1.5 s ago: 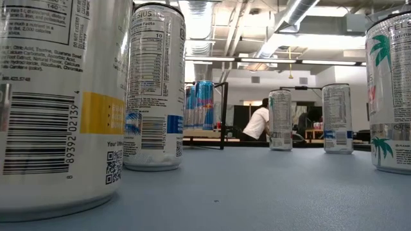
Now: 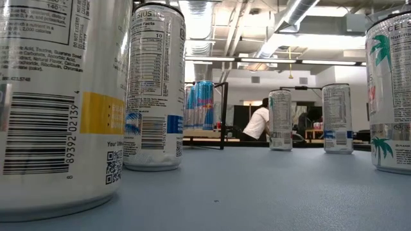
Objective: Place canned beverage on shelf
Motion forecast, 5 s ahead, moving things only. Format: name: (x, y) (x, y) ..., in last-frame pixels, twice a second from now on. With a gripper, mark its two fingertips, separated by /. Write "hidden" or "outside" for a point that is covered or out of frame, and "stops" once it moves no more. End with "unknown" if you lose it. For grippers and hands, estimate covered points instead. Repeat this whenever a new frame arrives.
right gripper: outside outside (333, 67)/(352, 69) (325, 79)/(345, 80) (320, 87)/(340, 86) outside outside outside outside outside outside

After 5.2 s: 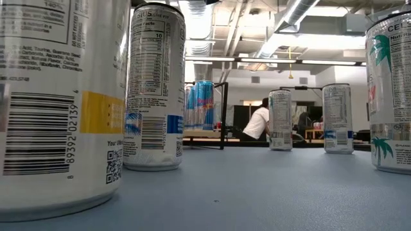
white Celsius can with yellow band: (57, 90) (52, 89) (54, 89) (55, 89) (57, 84) hidden hidden (192, 12) (200, 90) (195, 109) (196, 110)
left gripper: outside outside outside outside outside (151, 31)/(166, 27) (151, 31)/(166, 28) (153, 30)/(168, 26) (157, 33)/(172, 30) (161, 37)/(176, 34) (162, 40)/(179, 36)
right gripper: outside outside outside outside outside outside outside outside (198, 58)/(209, 67) (188, 74)/(201, 82) (185, 69)/(203, 80)

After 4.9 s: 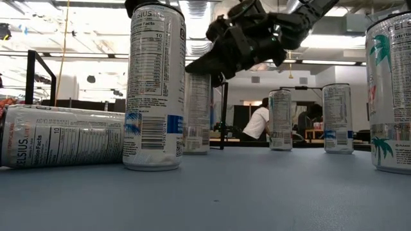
white Celsius can with yellow band: (196, 110) (196, 110) (196, 110) (196, 110) (196, 110) (196, 110) (198, 110) (198, 107) (193, 91) hidden hidden
left gripper: (162, 39)/(178, 35) (165, 44)/(184, 40) (170, 53)/(195, 51) (176, 62)/(207, 62) (180, 64)/(210, 64) (188, 71)/(210, 71) (197, 84)/(205, 81) (201, 87)/(202, 82) (201, 71)/(197, 70) (169, 74)/(165, 73) (161, 83)/(157, 82)

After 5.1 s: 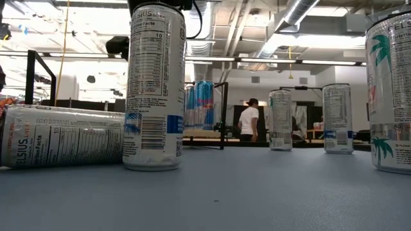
left gripper: (161, 85)/(157, 83) (162, 84)/(158, 83) (163, 83)/(159, 82) (154, 87)/(174, 87) (151, 86)/(180, 86) (153, 71)/(182, 70) (166, 57)/(196, 56) (163, 61)/(188, 61) (153, 73)/(176, 73) (151, 81)/(173, 81) (150, 83)/(172, 83)

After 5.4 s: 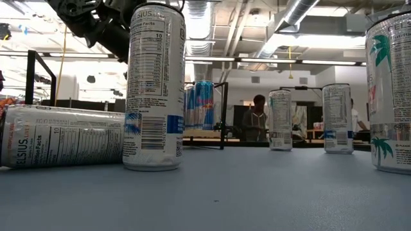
left gripper: (149, 83)/(171, 83) (148, 76)/(170, 76) (142, 107)/(163, 107) (144, 108)/(165, 108) (133, 77)/(157, 78) (109, 31)/(137, 35) (102, 55)/(117, 55) (98, 77)/(102, 73) (102, 90)/(102, 88) (106, 102)/(102, 102) (110, 112)/(103, 114)

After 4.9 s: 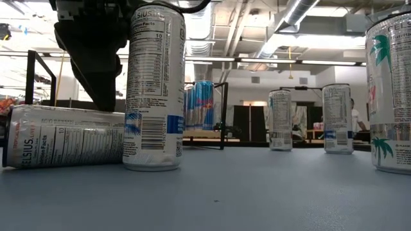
white and orange Celsius Tropical Vibe can: (75, 137) (76, 136) (78, 136) (78, 136) (77, 136) (76, 136) (83, 108) (121, 61) (151, 35) (165, 22) (179, 10)
left gripper: (110, 112)/(103, 114) (90, 118)/(93, 121) (82, 130)/(90, 132) (83, 145)/(91, 143) (75, 156)/(90, 151) (69, 161)/(89, 154) (74, 130)/(91, 126) (107, 83)/(125, 81) (138, 57)/(155, 55) (154, 42)/(170, 38) (170, 27)/(186, 22)

